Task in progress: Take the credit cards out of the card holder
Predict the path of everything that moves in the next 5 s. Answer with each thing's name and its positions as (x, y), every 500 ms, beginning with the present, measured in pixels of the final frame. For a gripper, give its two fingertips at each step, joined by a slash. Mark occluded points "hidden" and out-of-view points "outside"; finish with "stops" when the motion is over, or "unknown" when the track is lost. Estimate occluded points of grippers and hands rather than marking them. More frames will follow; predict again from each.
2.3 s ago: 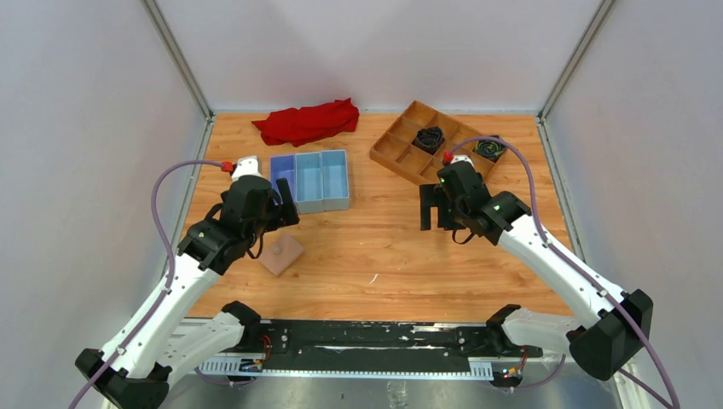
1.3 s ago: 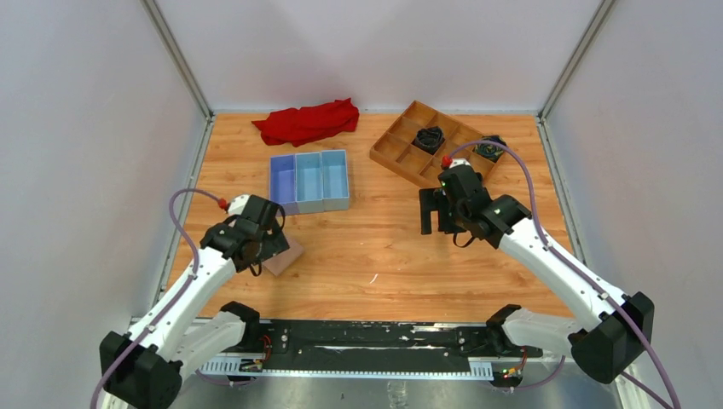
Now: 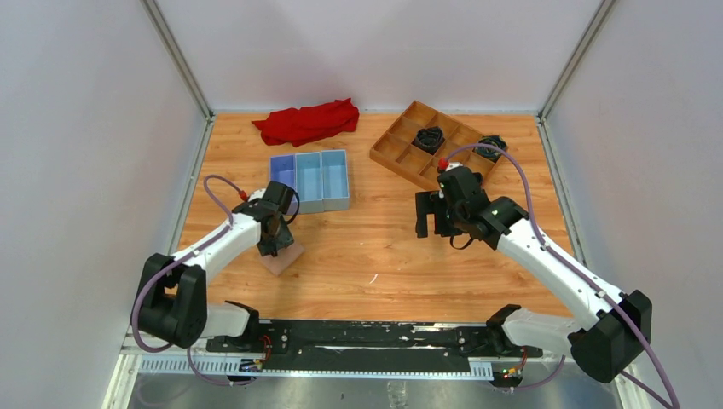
brown card holder: (281, 254) (290, 260) (305, 260) (326, 254) (346, 261) (356, 263) (366, 266) (370, 267) (374, 266) (377, 266) (381, 266)
robot's left gripper: (272, 251)/(284, 245) (277, 249)/(279, 248) (313, 254)/(314, 253) (323, 226)/(324, 226) (365, 246)/(366, 246) (391, 244)/(410, 248) (324, 243)/(342, 239) (310, 260)/(328, 252) (309, 260)/(327, 252) (328, 259)/(345, 255) (357, 263)/(373, 259)
robot's right gripper: (417, 228)/(450, 225) (417, 230)/(450, 228) (415, 236)/(447, 234) (416, 243)/(447, 241) (419, 241)/(450, 239) (446, 239)/(478, 237) (419, 252)/(446, 247) (371, 273)/(398, 257) (370, 273)/(392, 260) (413, 270)/(433, 270) (414, 269)/(434, 270)

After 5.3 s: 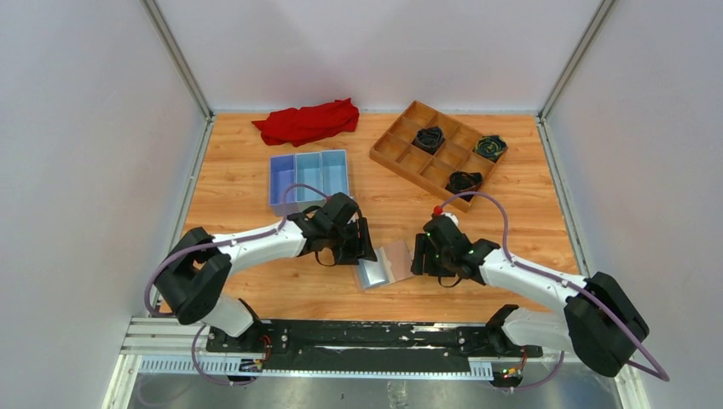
robot's left gripper: (360, 263)/(376, 259) (380, 256)/(397, 253) (403, 259)/(418, 256) (389, 240)/(407, 238) (352, 254)/(368, 249) (361, 262)/(376, 259) (388, 255)/(402, 254) (410, 260)/(425, 259) (407, 256)/(423, 256) (371, 252)/(387, 252) (374, 255)/(387, 253)
robot's right gripper: (412, 267)/(432, 269) (413, 267)/(432, 269) (424, 263)/(443, 266) (423, 259)/(442, 260) (394, 257)/(401, 256) (417, 266)/(424, 266) (425, 268)/(432, 268) (430, 251)/(438, 252) (438, 257)/(447, 258) (412, 259)/(420, 260) (402, 259)/(409, 260)

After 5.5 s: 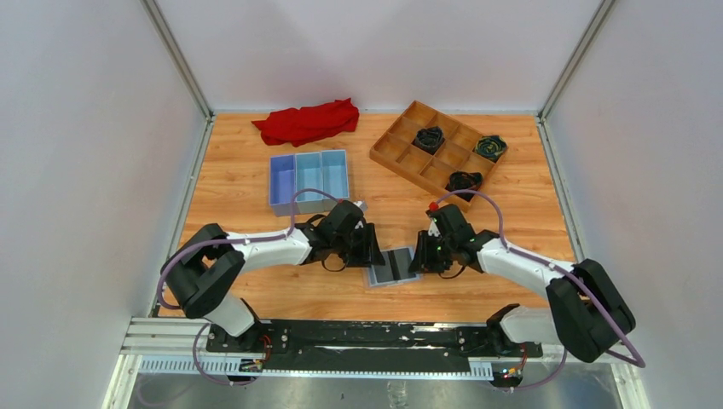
robot's right gripper: (410, 269)/(416, 270) (404, 255)/(411, 255) (392, 259)/(398, 260) (389, 265)/(394, 266) (391, 268)/(391, 268) (400, 269)/(400, 269) (399, 267)/(400, 268) stops

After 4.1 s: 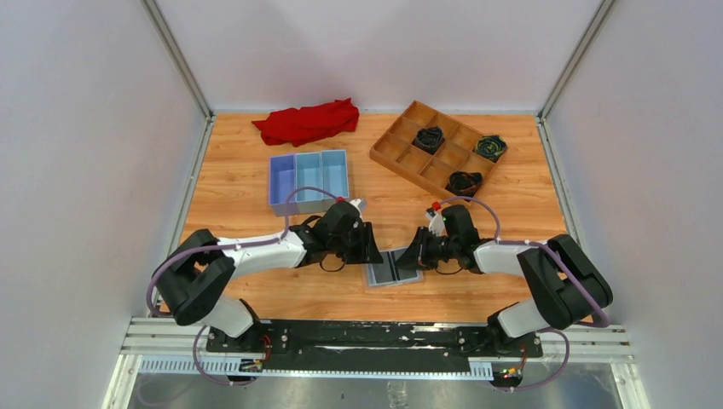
brown card holder: (393, 267) (393, 267) (393, 267) (395, 267) (398, 267) (400, 267) (400, 267) (402, 267) (405, 267) (411, 268) (415, 269)
robot's left gripper: (373, 261)/(382, 260) (372, 261)/(383, 261) (372, 261)/(382, 260) (373, 261)/(384, 260) (378, 260)/(389, 260) stops
robot's right gripper: (395, 264)/(397, 265) (395, 263)/(397, 265) (395, 263)/(397, 265) (395, 264)/(397, 265) (394, 263)/(398, 265) (398, 259)/(402, 261) (399, 258)/(403, 260) (399, 261)/(400, 261) (402, 262)/(402, 262) (409, 263)/(409, 263) (413, 264)/(413, 264)

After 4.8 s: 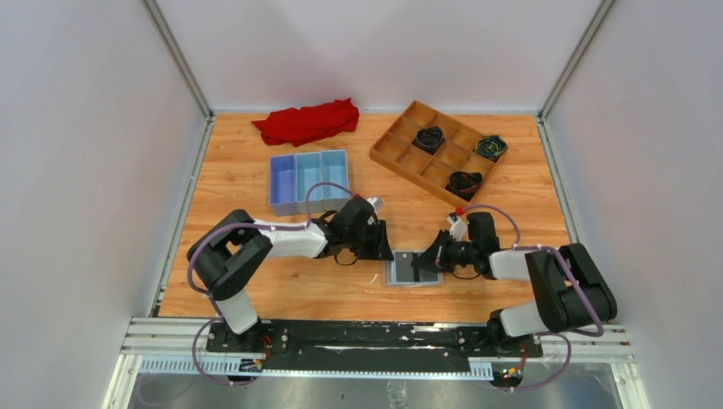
brown card holder: (415, 269) (415, 270) (416, 270) (418, 269) (421, 269) (423, 269) (427, 270) (433, 271) (430, 271) (400, 272) (398, 267)
robot's left gripper: (382, 257)/(392, 258) (382, 257)/(392, 258) (381, 262)/(392, 262) (395, 266)/(406, 267) (399, 266)/(406, 267) (403, 266)/(403, 266) (405, 266)/(405, 266) (396, 267)/(396, 267) (382, 263)/(382, 263) (358, 251)/(358, 251) (368, 263)/(374, 263)
robot's right gripper: (413, 264)/(413, 264) (413, 264)/(413, 264) (416, 266)/(416, 266) (416, 264)/(416, 264) (417, 264)/(417, 264) (421, 265)/(421, 265) (426, 266)/(426, 266) (434, 267)/(434, 267) (430, 266)/(430, 266) (395, 265)/(395, 265) (395, 260)/(397, 261)

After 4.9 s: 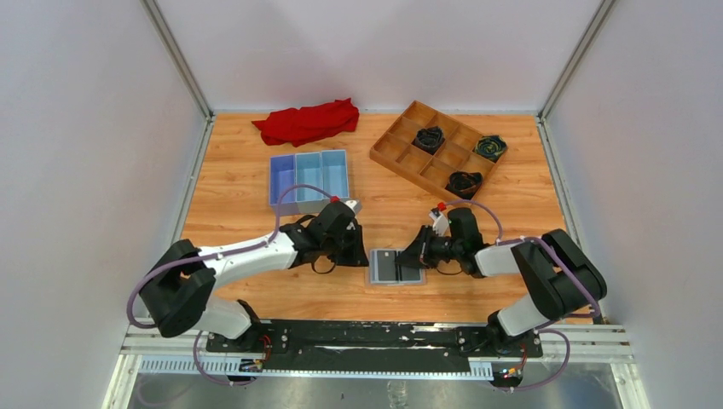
brown card holder: (398, 267) (398, 267) (398, 267) (399, 267) (401, 267) (405, 267) (409, 267) stops
robot's left gripper: (364, 263)/(368, 263) (375, 265)/(379, 265) (378, 264)/(381, 265) (382, 263)/(383, 263) (384, 263)/(385, 263) (385, 262)/(387, 262) (386, 261)/(388, 261) (384, 261)/(385, 261) (378, 263)/(388, 263) (379, 265)/(396, 266) (384, 269)/(394, 269)
robot's right gripper: (395, 260)/(396, 261) (397, 263)/(399, 264) (396, 264)/(399, 266) (397, 265)/(397, 265) (399, 264)/(400, 265) (401, 265)/(403, 266) (406, 266)/(406, 266) stops

